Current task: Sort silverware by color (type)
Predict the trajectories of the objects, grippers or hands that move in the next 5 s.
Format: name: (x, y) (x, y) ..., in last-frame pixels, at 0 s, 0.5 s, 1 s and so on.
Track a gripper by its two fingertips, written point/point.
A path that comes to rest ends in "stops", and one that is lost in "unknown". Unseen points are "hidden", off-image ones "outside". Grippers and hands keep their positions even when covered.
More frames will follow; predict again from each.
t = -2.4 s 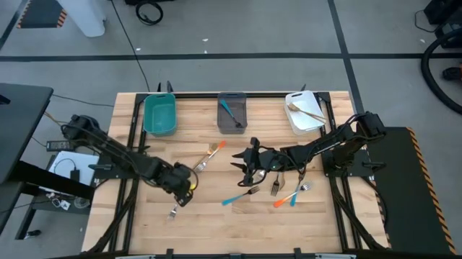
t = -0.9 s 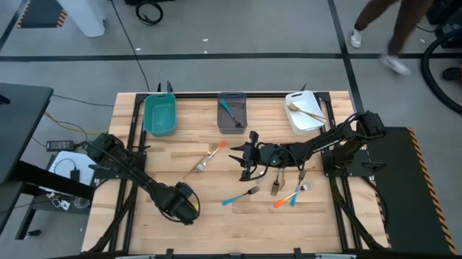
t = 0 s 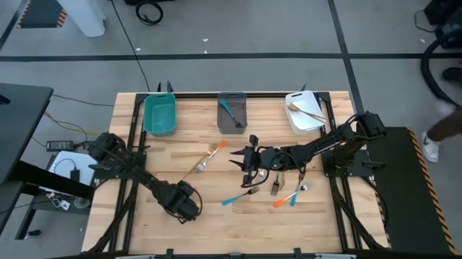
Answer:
orange-handled fork: hidden hidden hidden (205, 178) (211, 174) (218, 167) (226, 153) (236, 147) (243, 146) (246, 147) (248, 148)
robot's left gripper: (174, 203)/(175, 203) (182, 197)/(183, 197) (190, 185)/(190, 185) (201, 176)/(201, 176) (206, 172)/(206, 172) (212, 163)/(212, 164) (222, 154)/(222, 155) (234, 151)/(234, 152) (241, 151)/(241, 152) (243, 152)/(244, 153) (244, 152)/(244, 153)
robot's right gripper: (229, 160)/(230, 154) (234, 170)/(235, 163) (238, 168)/(239, 161) (237, 167)/(238, 160) (239, 165)/(240, 159) (243, 165)/(242, 159) (243, 160)/(241, 152) (246, 151)/(243, 146) (245, 148)/(242, 144) stops

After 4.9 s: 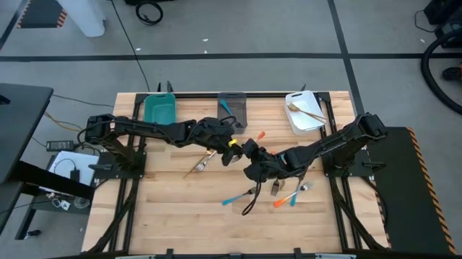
orange-handled fork: (248, 147) (248, 149) (250, 152) (256, 151) (262, 148) hidden hidden hidden hidden hidden hidden
robot's left gripper: (244, 152)/(244, 153) (242, 151)/(244, 157) (239, 145)/(240, 153) (237, 143)/(239, 154) (234, 151)/(235, 161) (221, 140)/(224, 150) (211, 126)/(215, 136) (211, 134)/(214, 145) (211, 135)/(214, 146) stops
robot's right gripper: (243, 146)/(243, 146) (242, 149)/(242, 148) (246, 151)/(246, 151) (252, 151)/(251, 150) (261, 150)/(260, 150) (264, 136)/(264, 136) (272, 118)/(272, 118) (288, 111)/(288, 111) (298, 106)/(298, 106) (305, 106)/(305, 106) (304, 108)/(304, 107)

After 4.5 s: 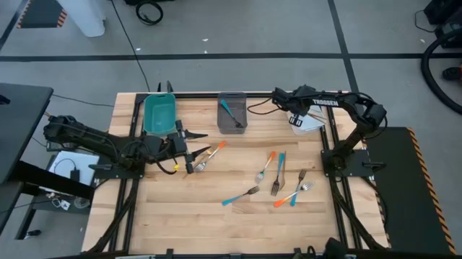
robot's left gripper: (208, 135)/(211, 147) (208, 136)/(211, 148) (208, 136)/(211, 147) (208, 136)/(211, 147) (208, 136)/(211, 147) (208, 137)/(211, 148) (207, 140)/(209, 151) (204, 135)/(207, 145) (206, 135)/(209, 144) (215, 131)/(218, 139) (224, 126)/(227, 135)
robot's right gripper: (305, 106)/(305, 106) (304, 108)/(304, 108) (302, 110)/(303, 108) (300, 110)/(300, 110) (300, 110)/(300, 110) (300, 105)/(301, 105) (298, 105)/(298, 105) (301, 112)/(302, 112) (281, 110)/(281, 110) (240, 114)/(240, 114) (223, 122)/(222, 122)

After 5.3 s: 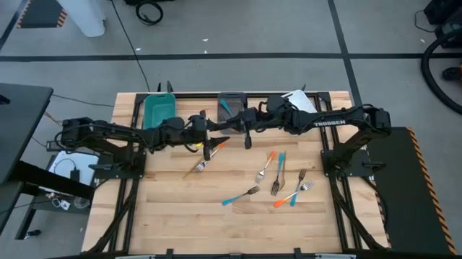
orange-handled fork: hidden hidden (222, 124) (219, 122) hidden hidden hidden hidden hidden hidden (160, 119)
robot's left gripper: (228, 127)/(230, 137) (233, 123)/(235, 131) (234, 125)/(234, 126) (227, 123)/(227, 124) (218, 122)/(219, 123) (195, 97)/(196, 97) (183, 101)/(184, 101) (168, 109)/(169, 109) (157, 118)/(157, 118) (158, 122)/(159, 122) (158, 123)/(163, 125)
robot's right gripper: (221, 124)/(221, 124) (221, 126)/(221, 125) (220, 125)/(220, 125) (228, 125)/(228, 115) (236, 124)/(237, 113) (246, 99)/(250, 90) (250, 93)/(255, 87) (244, 107)/(247, 102) (243, 110)/(246, 105) (243, 111)/(246, 106) (246, 114)/(249, 109)

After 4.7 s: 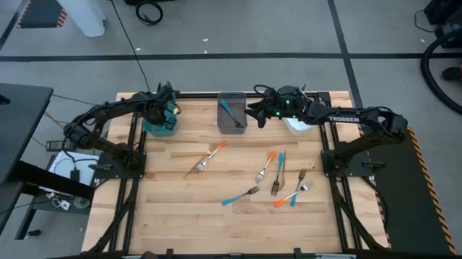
orange-handled fork: (266, 167) (266, 167) (266, 167) (266, 167) (266, 167) (265, 167) (265, 166) (264, 160) hidden hidden (235, 117)
robot's left gripper: (159, 123)/(160, 124) (160, 119)/(165, 121) (176, 117)/(180, 121) (189, 124)/(192, 128) (189, 123)/(193, 127) (186, 124)/(190, 128) (190, 110)/(193, 114) (191, 96)/(194, 102) (193, 91)/(196, 97) (198, 99)/(200, 104) (205, 102)/(208, 107)
robot's right gripper: (244, 111)/(247, 106) (246, 112)/(250, 107) (249, 122)/(253, 116) (260, 138)/(263, 131) (273, 165)/(271, 158) (269, 167)/(267, 161) (267, 168)/(265, 162) (266, 164)/(266, 164) (262, 159)/(261, 158) (253, 146)/(253, 145) (239, 123)/(239, 123)

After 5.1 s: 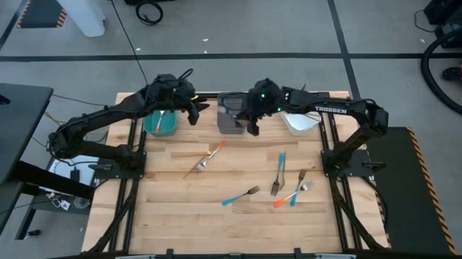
orange-handled fork: (235, 117) (224, 99) (224, 84) (223, 84) (222, 84) (221, 84) (221, 84) (220, 83) (212, 80) (197, 82) (187, 88)
robot's left gripper: (207, 101)/(209, 106) (211, 102)/(213, 107) (222, 99)/(224, 104) (223, 92)/(226, 98) (226, 88)/(229, 94) (227, 90)/(229, 96) (227, 90)/(229, 95) (227, 93)/(228, 94) (215, 90)/(215, 90) (197, 91)/(197, 92) (189, 84)/(189, 84)
robot's right gripper: (235, 118)/(235, 118) (224, 100)/(224, 100) (222, 86)/(222, 86) (222, 88)/(222, 87) (221, 88)/(221, 88) (220, 88)/(221, 88) (220, 88)/(221, 86) (220, 92)/(221, 90) (221, 92)/(225, 84) (223, 94)/(227, 86) (226, 101)/(229, 94)

